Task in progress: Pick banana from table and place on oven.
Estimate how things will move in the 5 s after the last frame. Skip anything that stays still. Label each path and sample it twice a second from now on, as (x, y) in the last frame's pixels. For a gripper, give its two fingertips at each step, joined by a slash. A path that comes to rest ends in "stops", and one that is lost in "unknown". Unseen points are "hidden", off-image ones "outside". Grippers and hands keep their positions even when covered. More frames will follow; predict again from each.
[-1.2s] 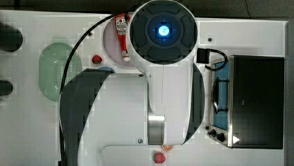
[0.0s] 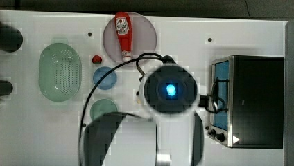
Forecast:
peeled yellow banana: (147, 95) (147, 95) (147, 95) (147, 95) hidden (150, 91) (156, 86) (178, 84) (226, 84) (260, 84) (269, 91)
gripper: (168, 112)/(151, 89) (163, 115)/(150, 97) (166, 101)/(154, 85) (155, 108)/(144, 94) (151, 106)/(144, 97) (151, 104)/(147, 99) (155, 97)/(149, 90) (168, 94)/(161, 85) (228, 94)/(222, 85) (270, 116)/(263, 109) (278, 116)/(267, 106)

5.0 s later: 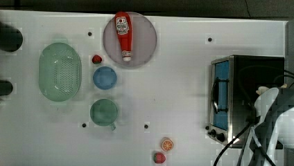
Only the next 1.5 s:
gripper: (277, 117)/(266, 107) (285, 112)/(263, 95) (287, 110)/(259, 94) (262, 124)/(231, 94)

